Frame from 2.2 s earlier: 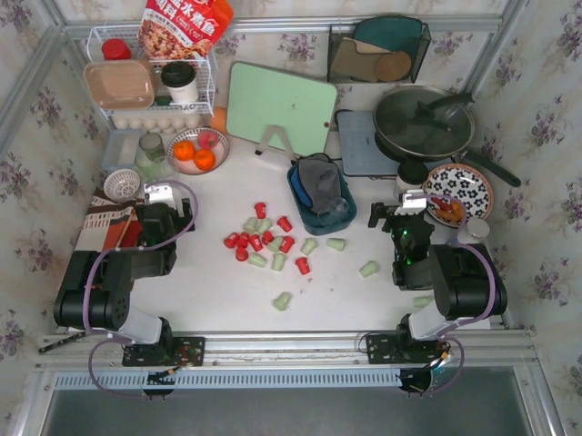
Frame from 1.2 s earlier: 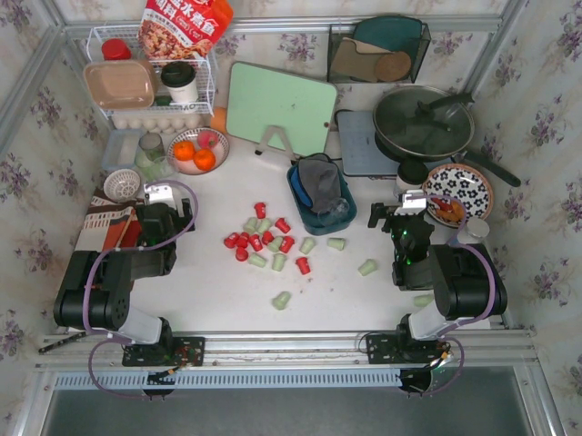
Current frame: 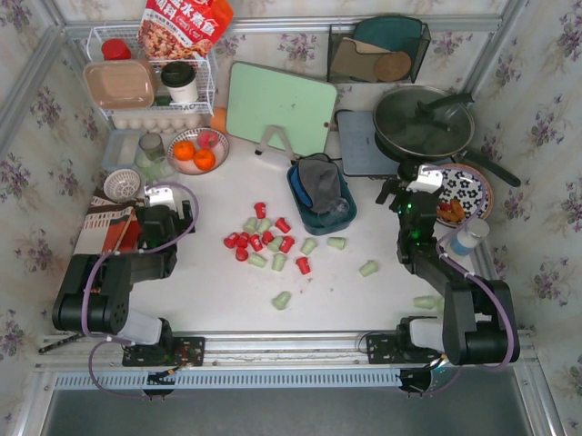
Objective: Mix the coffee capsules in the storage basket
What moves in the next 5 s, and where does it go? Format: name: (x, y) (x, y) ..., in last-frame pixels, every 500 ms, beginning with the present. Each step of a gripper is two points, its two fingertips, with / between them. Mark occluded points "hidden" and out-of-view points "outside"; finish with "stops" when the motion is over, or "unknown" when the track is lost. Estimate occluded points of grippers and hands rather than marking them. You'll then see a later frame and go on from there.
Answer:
clear plastic cup: (333, 211) (333, 211) (333, 211) (333, 211) (333, 211) hidden hidden hidden hidden (360, 191) (393, 210)
robot's left gripper: (155, 220)/(186, 216) (155, 212)/(187, 210) (130, 196)/(162, 180) (152, 214)/(185, 200) (159, 237)/(192, 230) (161, 237)/(193, 231) (162, 237)/(194, 232) stops
robot's right gripper: (386, 182)/(417, 188) (374, 184)/(406, 187) (357, 188)/(389, 187) (337, 190)/(369, 187) (311, 208)/(341, 201) (326, 217)/(348, 206) (334, 214)/(343, 209) (337, 203)/(337, 203) (342, 185)/(342, 185) (372, 187)/(372, 187) (410, 221)/(410, 221)

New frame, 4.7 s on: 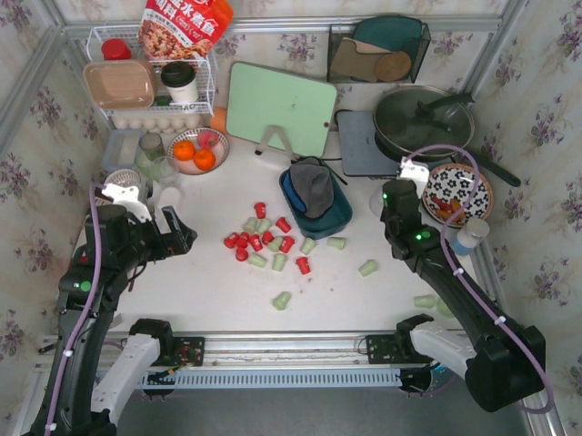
clear plastic cup: (382, 202) (403, 216) (410, 213) (409, 212) (409, 211) (409, 211) (409, 211) (409, 211) (409, 211) (409, 211) hidden
robot's right gripper: (397, 204)/(397, 204) (416, 226)/(416, 226) (419, 221)/(420, 222) (414, 211)/(428, 224) (418, 189)/(442, 204) (340, 179)/(366, 177) (298, 184)/(319, 169) (302, 181)/(311, 172) (310, 167)/(310, 167) (303, 165)/(325, 151) (307, 176)/(327, 163)

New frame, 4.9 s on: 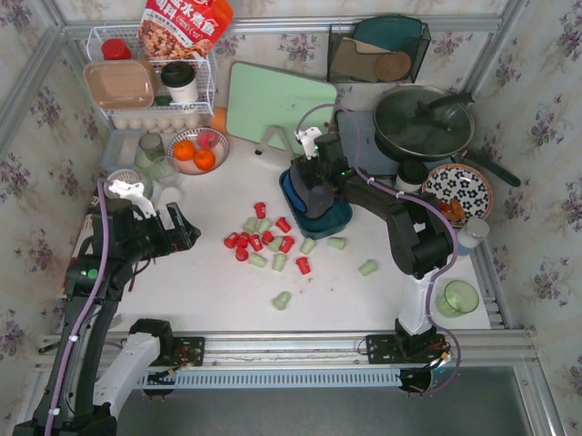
gray and blue cloth: (308, 187) (310, 187) (314, 155) (293, 188) (280, 219) (279, 237) (268, 223) (188, 226) (152, 249) (149, 267) (153, 270)
robot's left gripper: (169, 238)/(199, 232) (169, 237)/(199, 231) (175, 231)/(204, 227) (210, 199)/(239, 215) (256, 208)/(275, 236) (288, 219)/(296, 233) (274, 210)/(274, 210) (196, 191)/(197, 191) (128, 228)/(129, 228) (131, 255)/(137, 251) (110, 246)/(135, 224)
robot's right gripper: (307, 175)/(327, 162) (314, 169)/(314, 169) (316, 134)/(316, 134) (290, 166)/(290, 166) (287, 203)/(287, 203) (290, 221)/(290, 221) (293, 225)/(306, 203) (304, 217)/(325, 197) (312, 207)/(336, 192) stops

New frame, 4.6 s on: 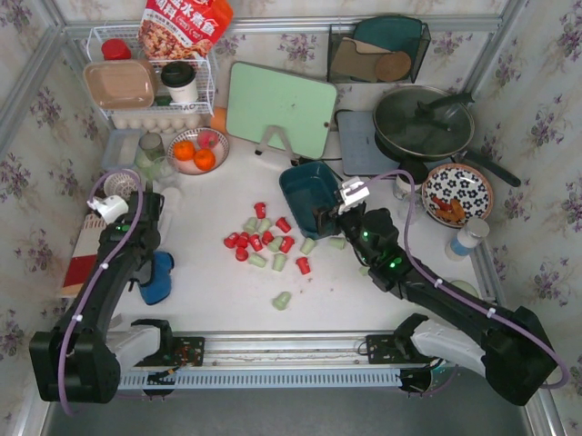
teal storage basket: (316, 201) (316, 201) (316, 201) (316, 201) (311, 187) (306, 173) (316, 175) (315, 191) stops
robot's left gripper: (128, 258)/(141, 248) (106, 242)/(132, 220) (116, 236)/(151, 222) (144, 233)/(177, 227) (150, 235)/(183, 231) (151, 236)/(185, 233) (153, 237)/(186, 235) (154, 237)/(187, 235) (156, 237)/(189, 235) (159, 237)/(192, 235) (191, 249)/(218, 251)
robot's right gripper: (312, 206)/(337, 193) (312, 206)/(337, 194) (320, 201)/(346, 195) (327, 218)/(350, 222) (326, 219)/(337, 223) (323, 195)/(323, 195) (359, 177)/(359, 177) (354, 195)/(354, 195) (347, 183)/(364, 189) (347, 189)/(379, 187) (365, 218)/(397, 219)

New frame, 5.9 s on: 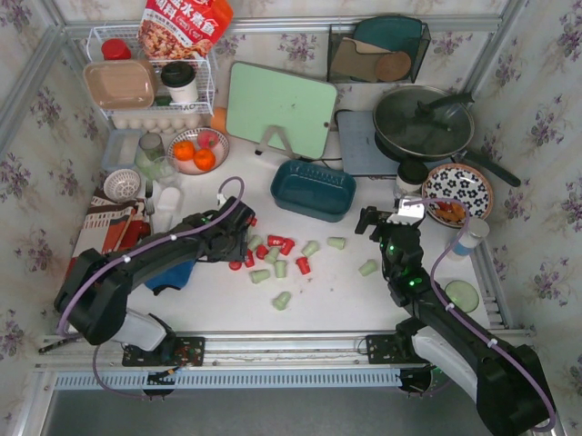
red coffee capsule: (235, 263) (234, 263) (230, 245) (266, 207) (291, 185) (288, 193) stops
robot's left gripper: (224, 259)/(241, 260) (231, 260)/(237, 260) (231, 237)/(238, 237) (263, 196)/(270, 198) (291, 176)/(298, 178) (281, 185)/(291, 186) (267, 183)/(282, 185) (217, 220)/(237, 226) (198, 243)/(219, 253) (198, 250)/(220, 260) (196, 248)/(219, 257)
robot's right gripper: (364, 208)/(396, 212) (363, 210)/(395, 213) (363, 209)/(395, 212) (362, 209)/(394, 213) (362, 208)/(393, 212) (359, 212)/(391, 215) (349, 215)/(377, 213) (337, 226)/(360, 218) (322, 246)/(340, 230) (327, 249)/(337, 234) (328, 246)/(333, 238)

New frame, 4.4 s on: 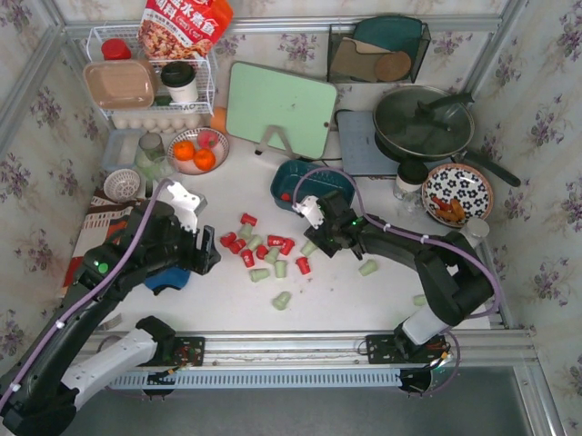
green coffee capsule: (336, 243) (338, 245) hidden hidden hidden (328, 208) stops
robot's right gripper: (325, 247)/(337, 232) (327, 247)/(334, 237) (327, 239)/(332, 231) (315, 196)/(323, 191) (321, 193)/(334, 189) (326, 184)/(351, 183) (352, 200)/(375, 210) (363, 240)/(383, 251) (359, 260)/(377, 270) (362, 269)/(376, 276) (366, 268)/(370, 270)

